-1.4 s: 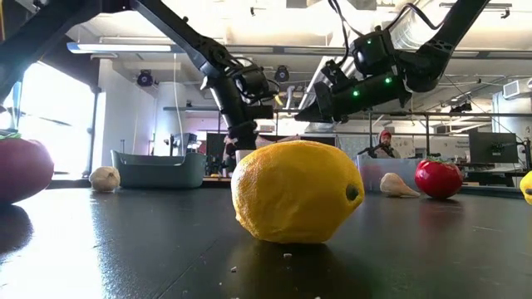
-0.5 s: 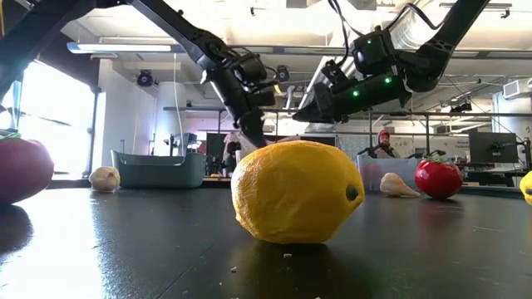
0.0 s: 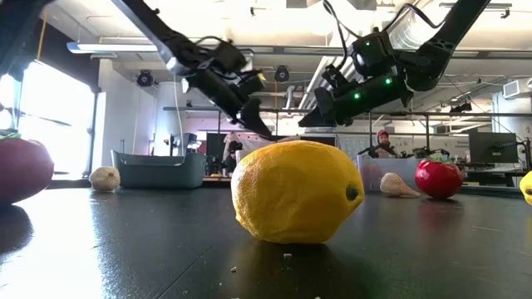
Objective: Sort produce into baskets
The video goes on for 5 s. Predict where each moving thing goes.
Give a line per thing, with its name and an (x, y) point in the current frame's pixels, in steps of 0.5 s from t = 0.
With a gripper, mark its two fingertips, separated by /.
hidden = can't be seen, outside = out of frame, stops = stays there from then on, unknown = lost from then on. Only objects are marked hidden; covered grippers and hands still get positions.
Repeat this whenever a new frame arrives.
red apple: hidden hidden hidden hidden hidden hidden hidden hidden hidden (52, 121) (187, 100)
robot's left gripper: (268, 135)/(268, 135) (239, 107)/(239, 107) (217, 84)/(217, 84) (134, 43)/(134, 42) outside outside outside outside outside (12, 117)/outside (198, 107)/(195, 84)
robot's right gripper: (298, 125)/(298, 125) (291, 126)/(291, 126) (284, 122)/(284, 122) (283, 122)/(283, 122) (283, 122)/(283, 122) (284, 122)/(284, 122) stops

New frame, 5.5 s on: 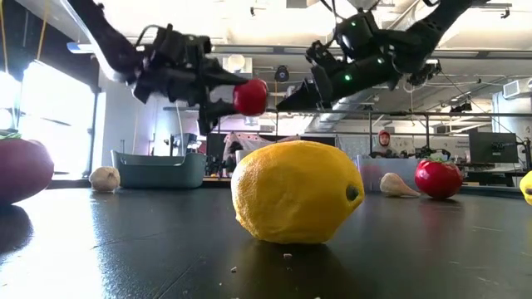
red apple: (250, 97) (253, 87) (255, 76) (259, 67) (269, 79) (325, 109) (386, 140) (396, 159) (396, 174) stops
robot's left gripper: (247, 109)/(247, 89) (249, 107)/(248, 89) (256, 81)/(252, 62) (260, 76)/(254, 54) (252, 87)/(248, 67) (244, 92)/(240, 76) (243, 91)/(239, 77) (243, 91)/(239, 78) (245, 94)/(241, 82) (245, 96)/(242, 85) (245, 96)/(244, 90)
robot's right gripper: (277, 109)/(277, 109) (263, 82)/(268, 85) (254, 64)/(261, 63) (254, 64)/(259, 62) (263, 73)/(269, 74) (325, 108)/(335, 108) (383, 140)/(399, 138) (386, 163)/(402, 161) (386, 176)/(403, 171) (377, 166)/(393, 159) (333, 146)/(334, 145)

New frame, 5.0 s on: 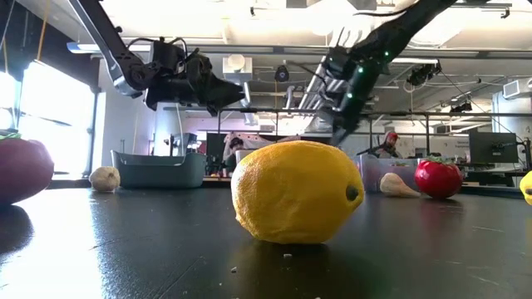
small white garlic: hidden hidden hidden hidden hidden hidden hidden hidden (308, 137) (282, 119) (262, 105)
robot's left gripper: (245, 96)/(244, 90) (245, 96)/(245, 96) (244, 97)/(244, 97) (247, 97)/(247, 97) (250, 102)/(250, 102) (254, 98)/(254, 98) (255, 98)/(255, 98) (248, 99)/(248, 99) (240, 96)/(240, 96) (255, 100)/(253, 95) (259, 106)/(258, 99)
robot's right gripper: (333, 146)/(334, 145) (311, 139)/(311, 139) (368, 119)/(368, 119) (527, 73)/(527, 73) outside outside outside (449, 137)/(449, 137) (293, 121)/(293, 121) (276, 122)/(276, 122) (270, 107)/(270, 107)

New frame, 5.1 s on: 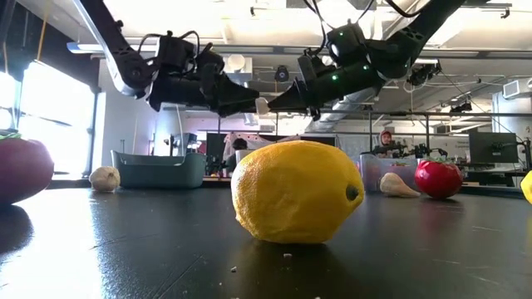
small white garlic: (262, 105) (260, 99) (257, 95) (252, 99) (247, 104) (234, 110) hidden hidden hidden hidden hidden
robot's left gripper: (261, 103)/(260, 96) (268, 98)/(268, 92) (266, 104)/(265, 101) (264, 101)/(262, 97) (258, 103)/(257, 99) (225, 121)/(226, 118) (186, 151)/(189, 149) (183, 157)/(186, 156) (188, 164)/(192, 162) (186, 161)/(193, 158) (195, 148)/(200, 146)
robot's right gripper: (270, 107)/(270, 107) (269, 104)/(269, 104) (267, 97)/(267, 97) (267, 99)/(267, 99) (269, 103)/(272, 108) (274, 108)/(281, 115) (275, 108)/(282, 115) (276, 112)/(284, 119) (277, 113)/(284, 120) stops

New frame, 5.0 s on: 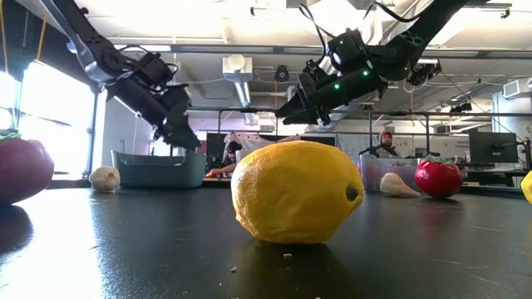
red tomato: (438, 179) (438, 179) (438, 179) (438, 179) (438, 179) (438, 179) (436, 176) (423, 161) (399, 135) (407, 144) (414, 158)
robot's left gripper: (195, 148)/(200, 146) (203, 135)/(207, 133) (217, 123)/(217, 122) (222, 114)/(222, 114) stops
robot's right gripper: (276, 116)/(283, 123) (277, 120)/(284, 126) (284, 127)/(289, 134) (368, 132)/(379, 134) (424, 123)/(424, 123) (439, 137)/(446, 132) (432, 164)/(439, 157) (441, 182)/(446, 174) (401, 134)/(408, 134) (403, 141)/(412, 139) (412, 157)/(422, 154)

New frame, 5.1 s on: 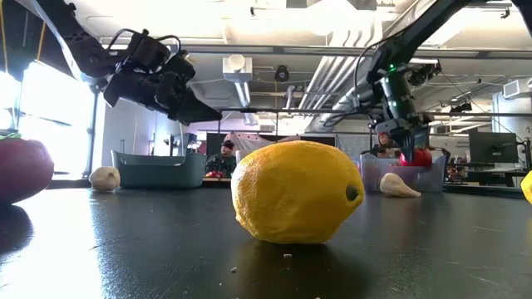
red tomato: (416, 161) (417, 165) (411, 159) (422, 176) stops
robot's right gripper: (414, 160)/(423, 156) (414, 166)/(424, 161) (405, 161)/(415, 156) (407, 158)/(414, 151) (368, 136)/(369, 136) (329, 139)/(329, 140) (279, 142)/(290, 150) (286, 191)/(294, 189) (280, 141)/(281, 140) (280, 142)/(280, 141) (279, 163)/(279, 162)

